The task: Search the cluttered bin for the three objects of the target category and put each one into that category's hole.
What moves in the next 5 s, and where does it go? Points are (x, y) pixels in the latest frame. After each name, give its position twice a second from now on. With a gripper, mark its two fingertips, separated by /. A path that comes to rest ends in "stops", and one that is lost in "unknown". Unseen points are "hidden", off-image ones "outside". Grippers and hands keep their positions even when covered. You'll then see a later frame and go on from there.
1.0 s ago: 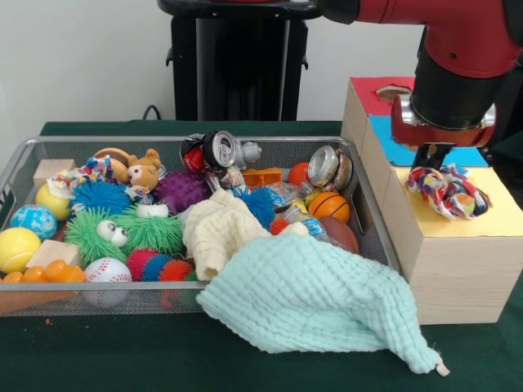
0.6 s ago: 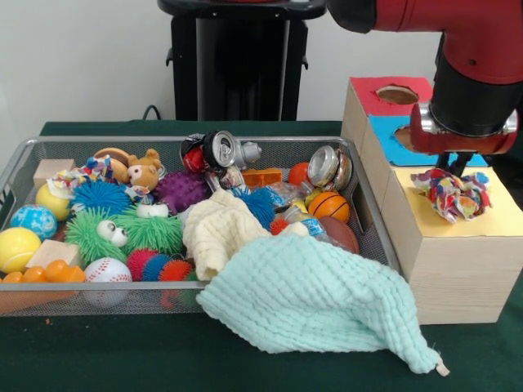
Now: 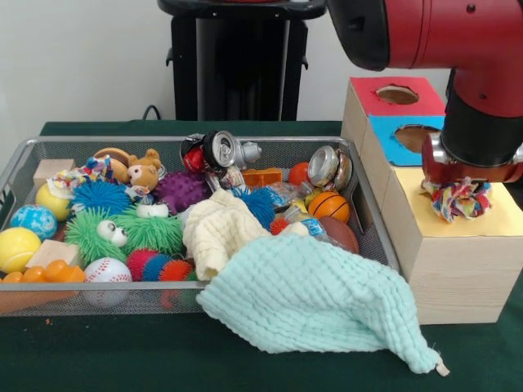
gripper: (450, 216)/(450, 216) (445, 238)/(445, 238) (451, 211)/(451, 211) (492, 143)/(492, 143) (468, 149)/(468, 149) (261, 165)/(261, 165) (162, 158)/(120, 152) (151, 158)/(113, 153) (114, 155)/(80, 150) (96, 145)/(65, 141) (122, 164)/(92, 162)

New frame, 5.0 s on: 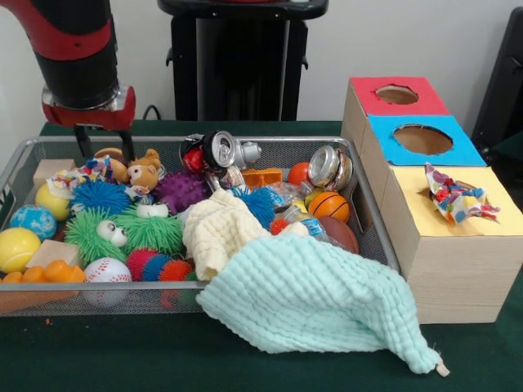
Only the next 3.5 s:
gripper: (122, 164)/(92, 162) (125, 171)/(96, 171) (123, 168)/(95, 168) (117, 169)/(88, 169) (101, 161)/(69, 160) (120, 185)/(90, 185) (129, 197)/(101, 199) (120, 190)/(91, 191)

